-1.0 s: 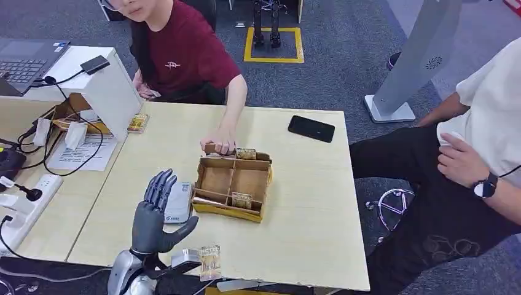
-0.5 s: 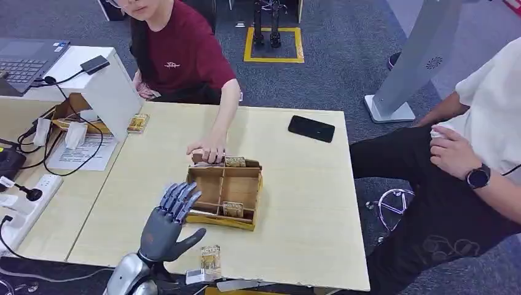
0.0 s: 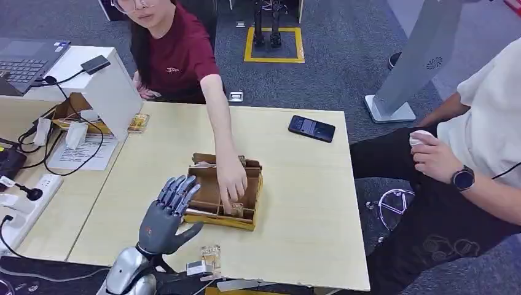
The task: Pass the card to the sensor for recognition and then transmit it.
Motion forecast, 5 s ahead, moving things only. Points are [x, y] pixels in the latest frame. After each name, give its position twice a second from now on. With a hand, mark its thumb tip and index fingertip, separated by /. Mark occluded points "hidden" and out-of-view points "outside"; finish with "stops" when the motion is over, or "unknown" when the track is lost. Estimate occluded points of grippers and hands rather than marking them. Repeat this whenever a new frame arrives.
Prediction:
divided cardboard box: [223, 192] [223, 192] [223, 192] [223, 192] [221, 197] [219, 201] stops
thin tan card: [204, 165] [203, 165] [203, 165] [203, 165] [200, 170] [197, 175] [197, 175] [197, 175] [197, 176] [190, 172] [159, 150]
yellow printed card: [234, 210] [237, 218] [238, 219] [239, 219] [238, 224] [238, 228] stops
white handheld device: [422, 140] [418, 141] [418, 134] [414, 128] [410, 124] [412, 123] [412, 125] [412, 128] [440, 115] [474, 101] [459, 111]
left robot hand: [201, 223]/[199, 186] [187, 209]/[190, 173] [186, 207]/[189, 170] [187, 206]/[189, 168] [189, 195]/[186, 157] [191, 190]/[187, 150] [195, 192]/[190, 152] [193, 190]/[193, 165] [189, 185]/[192, 174] [180, 176]/[183, 170] [149, 152]/[153, 145]
human hand on the left: [225, 201]/[228, 212] [220, 214]/[230, 227] [204, 180]/[209, 187] [190, 151]/[197, 155] [189, 155]/[200, 159] [192, 165]/[203, 167] [190, 166]/[202, 169] [189, 167]/[201, 170] [188, 167]/[200, 170] [185, 164]/[199, 169] [174, 148]/[194, 164]
human hand on the right: [424, 135]/[410, 134] [421, 136]/[408, 136] [421, 129]/[407, 129] [417, 123]/[403, 123] [413, 120]/[399, 119] [415, 119]/[401, 118] [415, 121]/[402, 121] [415, 124]/[401, 124] [444, 111]/[429, 111] [479, 96]/[463, 97] [464, 105]/[447, 108]

